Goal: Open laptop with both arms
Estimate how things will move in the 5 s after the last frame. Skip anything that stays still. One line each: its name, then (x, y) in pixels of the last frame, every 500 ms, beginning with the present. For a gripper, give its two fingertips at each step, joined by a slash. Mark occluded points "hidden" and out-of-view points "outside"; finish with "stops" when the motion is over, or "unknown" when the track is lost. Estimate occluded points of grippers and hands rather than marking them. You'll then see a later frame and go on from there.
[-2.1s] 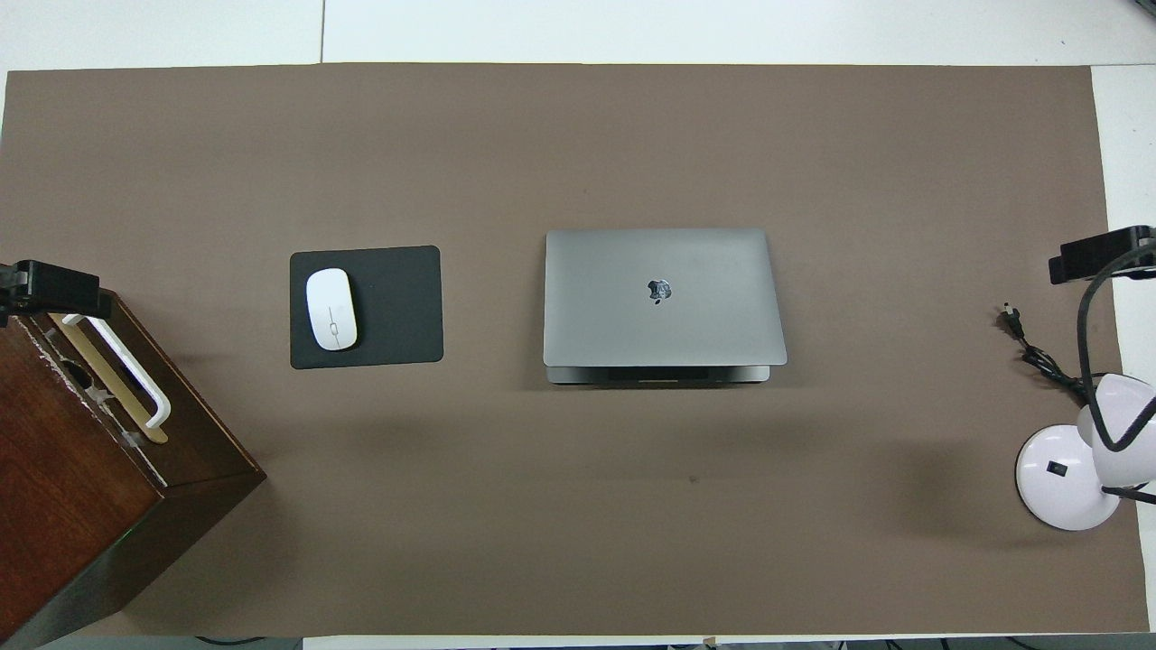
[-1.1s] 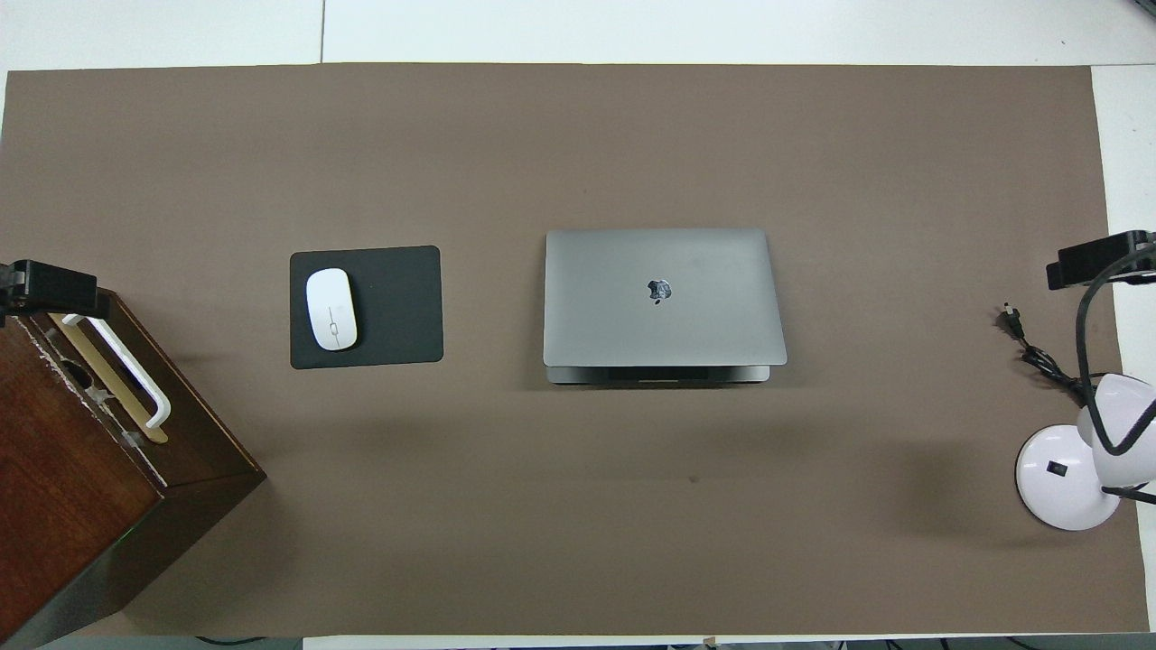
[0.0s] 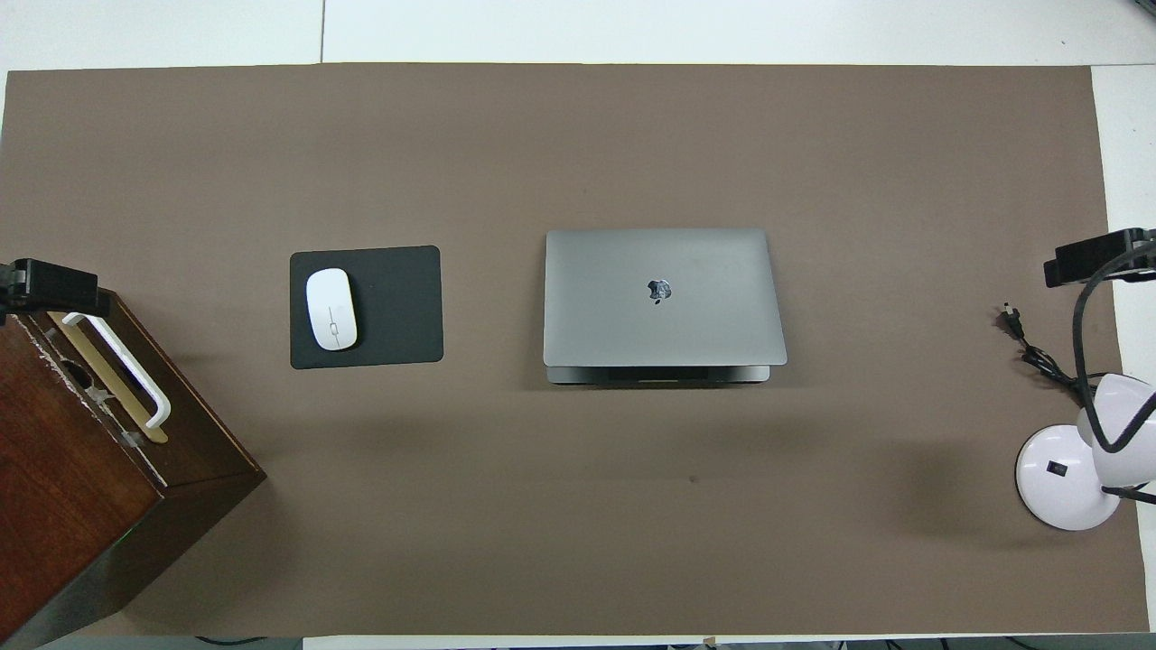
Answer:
robot's left gripper: (99, 303)/outside (93, 305)/(19, 313) (65, 293)/(64, 293) (87, 267)/(86, 267) (151, 267)/(151, 267) (260, 279)/(259, 279) (337, 297)/(337, 297) (411, 310)/(410, 310) (481, 341)/(481, 341) (529, 377)/(529, 376) (552, 401)/(552, 401)
robot's right gripper: outside/(1055, 273) (1121, 266)/(1016, 274) (1121, 262)/(1017, 269) (1117, 256)/(1021, 263) (1120, 254)/(1015, 261) (1032, 245)/(944, 242) (901, 253)/(831, 229) (809, 284)/(752, 248) (757, 330)/(711, 293) (747, 365)/(718, 329) (700, 423)/(674, 389)

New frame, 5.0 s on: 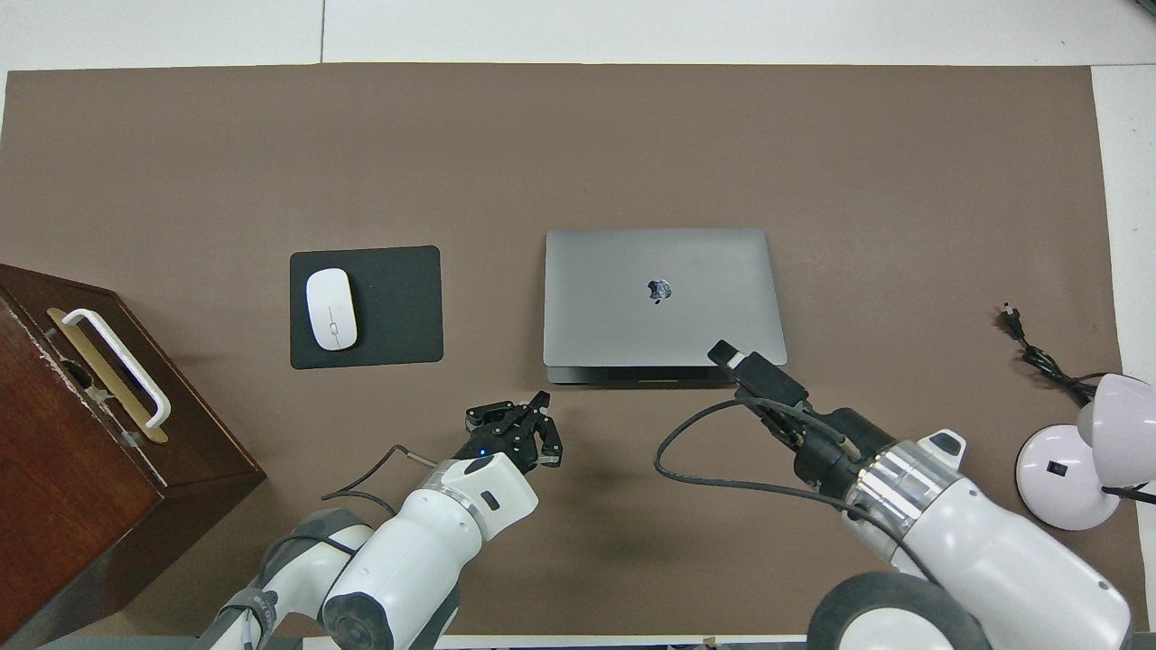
robot's left gripper: (551, 400)/(551, 400) (573, 397)/(573, 397) (577, 383)/(576, 382) (573, 360)/(573, 360) (563, 348)/(562, 347) stops
robot's right gripper: (704, 419)/(678, 385) (691, 437)/(666, 401) (686, 443)/(661, 405) (682, 444)/(655, 406) (666, 423)/(636, 384) (677, 394)/(648, 353) (678, 376)/(649, 335) (692, 358)/(663, 317) (693, 343)/(660, 306) (700, 325)/(659, 295) (706, 305)/(659, 284)

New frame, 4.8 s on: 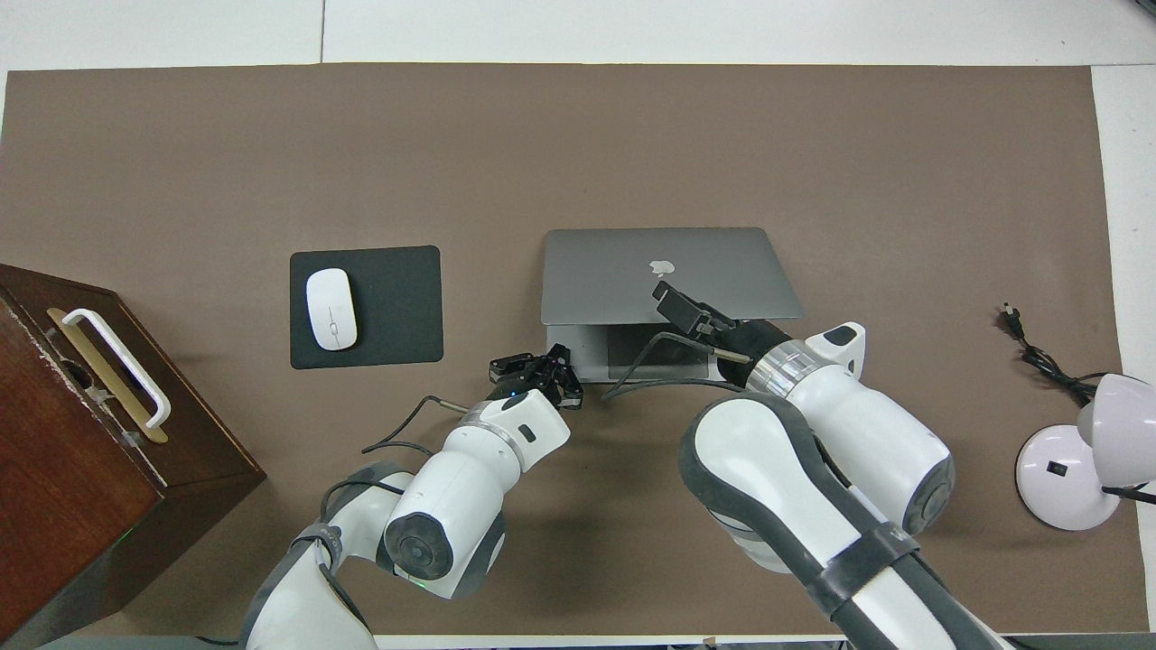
silver laptop: (665, 305) (665, 304) (663, 303) (661, 303) (662, 293) (663, 280) (663, 268) (663, 257) stops
robot's left gripper: (561, 347)/(561, 347) (561, 347)/(561, 347) (561, 347)/(561, 347) (561, 347)/(561, 347) (561, 347)/(561, 347) (561, 347)/(561, 347) (562, 345)/(561, 345) (561, 345)/(561, 345) (561, 345)/(561, 345) (555, 338)/(555, 338) (554, 320)/(554, 320)
robot's right gripper: (705, 311)/(658, 289) (704, 290)/(656, 268) (701, 260)/(654, 235) (701, 238)/(667, 199) (708, 214)/(684, 167) (719, 192)/(699, 141) (720, 171)/(704, 117) (721, 150)/(707, 95) (715, 140)/(704, 82) (657, 130)/(648, 60) (682, 67)/(644, 5)

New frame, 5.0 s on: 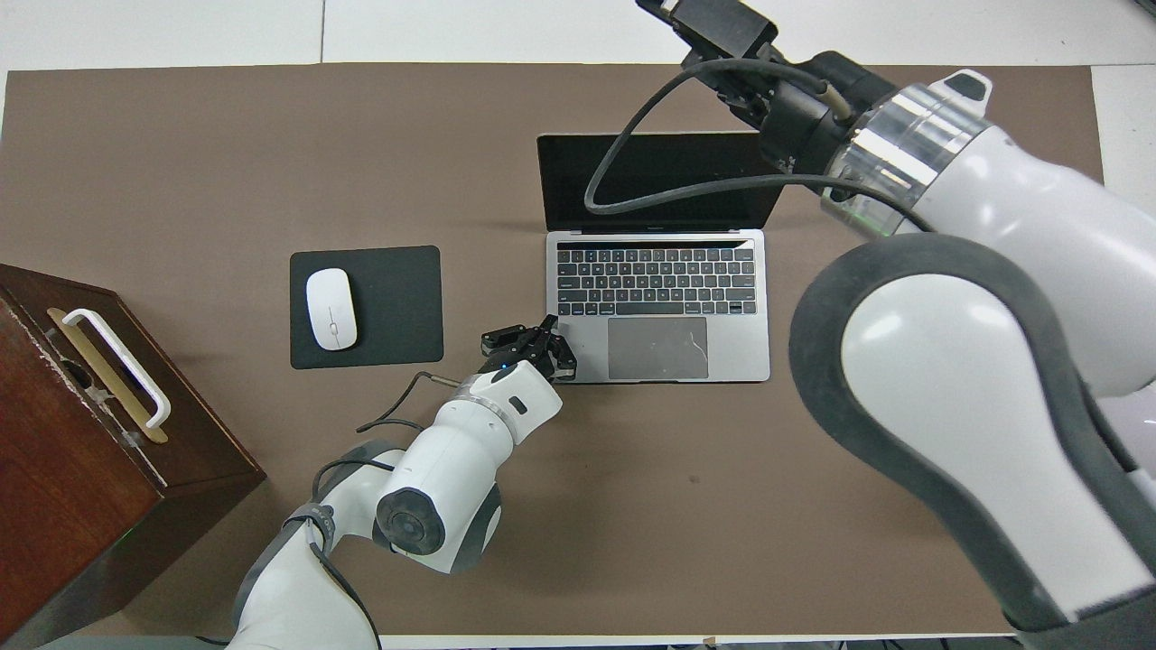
robot's left gripper: (554, 319)/(554, 319) (550, 301)/(549, 301) (541, 285)/(540, 285) (510, 258)/(509, 258) (420, 254)/(419, 254) (276, 274)/(275, 274) (167, 298)/(166, 298) (148, 309)/(77, 306) (132, 318)/(39, 315) (86, 332)/outside (85, 318)/outside
robot's right gripper: (688, 56)/outside outside (924, 3)/(844, 10) (1022, 139)/(933, 164) (1098, 252)/(997, 253) (1143, 305)/(1039, 287) (1125, 284)/(1025, 269) (1121, 293)/(1020, 280) (1150, 297)/(1042, 285) (1150, 306)/(1042, 295) outside/(1049, 302)

